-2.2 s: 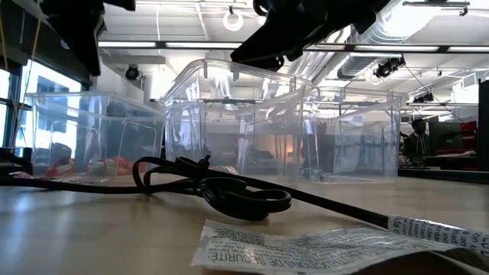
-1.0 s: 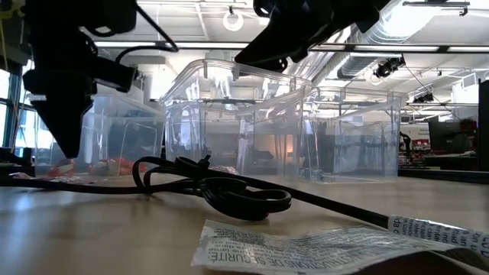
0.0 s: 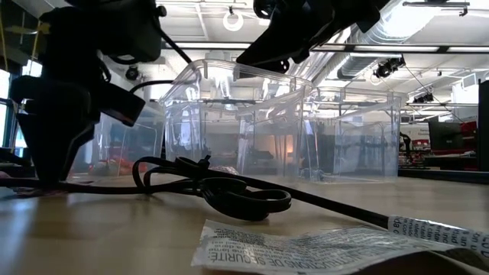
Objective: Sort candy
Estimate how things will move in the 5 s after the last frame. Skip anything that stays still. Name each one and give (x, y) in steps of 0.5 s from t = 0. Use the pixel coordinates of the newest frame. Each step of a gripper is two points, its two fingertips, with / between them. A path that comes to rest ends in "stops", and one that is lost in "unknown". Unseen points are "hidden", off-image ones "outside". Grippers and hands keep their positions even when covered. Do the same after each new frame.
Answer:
pink candy packet: (43, 186) (75, 178) (94, 113) (162, 24) (217, 33) (232, 114) (235, 171) (235, 171) (238, 172) (252, 174) (257, 175)
clear bin with red candies: (98, 136) (98, 136) (98, 136) (98, 136) (98, 136) (98, 136) (98, 136) (98, 136) (98, 131) (103, 114) (114, 128)
clear plastic bin: (235, 124) (235, 124) (237, 123) (240, 122) (240, 122) (240, 122) (240, 122) (240, 122) (243, 121) (254, 118) (258, 117)
robot's left gripper: (52, 197)/(41, 202) (77, 192)/(76, 192) (102, 114)/(102, 114) (174, 13)/(174, 13) (226, 30)/(226, 30) (226, 47)/(231, 42) outside outside (115, 84)/(121, 84) (54, 121)/(55, 120) (98, 85)/(101, 82)
robot's right gripper: (239, 66)/(235, 77) (240, 68)/(237, 78) (239, 65)/(235, 75) (242, 18)/(234, 32) outside outside outside outside outside (247, 3)/(239, 16) outside/(237, 13)

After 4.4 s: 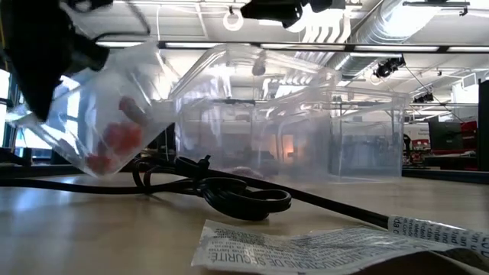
clear bin with red candies: (101, 112) (112, 125) (118, 134) (118, 134) (118, 134) (118, 134) (118, 134) (118, 134) (118, 134) (122, 134) (128, 134)
black power cord with tag: (222, 191) (222, 191) (222, 191) (224, 191) (230, 191) (233, 192) (233, 192) (232, 192) (233, 192) (244, 192) (246, 193)
thin candy stick: hidden hidden hidden hidden hidden hidden hidden hidden hidden (47, 86) (93, 52)
robot's left gripper: (41, 124)/(41, 123) (87, 97)/(90, 93) (60, 65)/(59, 53) outside outside outside outside outside outside (45, 83)/(46, 84) (90, 46)/(91, 45)
robot's right gripper: (250, 0)/(242, 14) (246, 3)/(239, 16) outside/(238, 14) (248, 7)/(241, 20) (249, 9)/(241, 22) (250, 14)/(242, 26) (242, 48)/(234, 56) (242, 45)/(233, 54) (239, 42)/(231, 51) (243, 0)/(238, 10) outside

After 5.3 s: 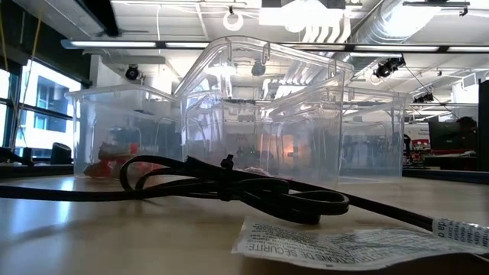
black power cord with tag: (248, 193) (248, 193) (248, 193) (248, 193) (248, 193) (248, 193) (248, 193) (247, 193) (244, 193) (236, 193) (229, 193)
thin candy stick: (121, 32) (195, 26) (231, 9) hidden hidden hidden hidden hidden hidden hidden hidden
robot's left gripper: (117, 36)/(118, 36) (205, 28)/(206, 29) (284, 12)/(286, 10) (311, 64)/(315, 61) (273, 54)/(280, 44) (161, 20)/(159, 4) (50, 83)/(51, 79) outside outside outside outside

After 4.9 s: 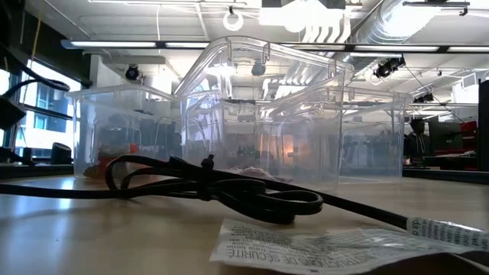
black power cord with tag: (229, 193) (229, 193) (227, 193) (227, 193) (226, 193) (224, 193) (216, 193) stops
thin candy stick: hidden hidden hidden hidden hidden hidden hidden (49, 97) (133, 60) (217, 23) hidden
robot's left gripper: outside outside outside outside outside outside outside (63, 93)/(65, 95) (131, 37)/(133, 38) (220, 19)/(222, 19) (276, 0)/outside

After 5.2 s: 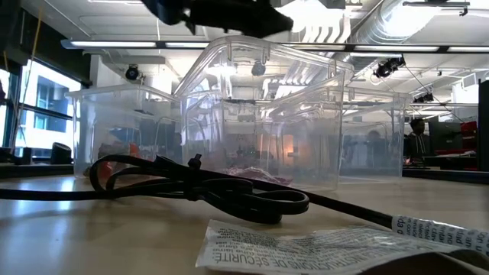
robot's left gripper: (291, 25)/(293, 22) (313, 54)/(320, 46) (254, 22)/(255, 7) outside outside outside outside outside outside outside (171, 112)/(145, 91)
robot's right gripper: outside outside outside outside outside outside outside outside outside outside outside/(226, 30)

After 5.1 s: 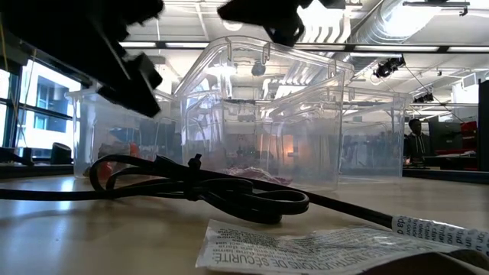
clear bin with red candies: (132, 134) (132, 134) (132, 134) (132, 134) (132, 134) (132, 134) (132, 134) (138, 136) (148, 137) stops
black power cord with tag: (216, 193) (216, 193) (216, 193) (216, 192) (214, 192) (208, 192) (192, 194) (174, 194) (148, 196) (141, 197) (141, 197)
black gooseneck lamp: hidden hidden hidden hidden hidden hidden hidden (11, 130) (47, 124) (21, 122) (21, 122)
robot's left gripper: (155, 112)/(123, 87) (137, 145)/(120, 140) (84, 186)/(43, 183) (75, 162)/(35, 159) (46, 214)/outside (34, 220)/(20, 227) (62, 198)/(62, 198) (115, 176)/(115, 176) (130, 177)/(130, 177) (144, 154)/(141, 157) (165, 70)/(162, 71)
robot's right gripper: outside/(223, 20) outside outside outside outside outside outside outside stops

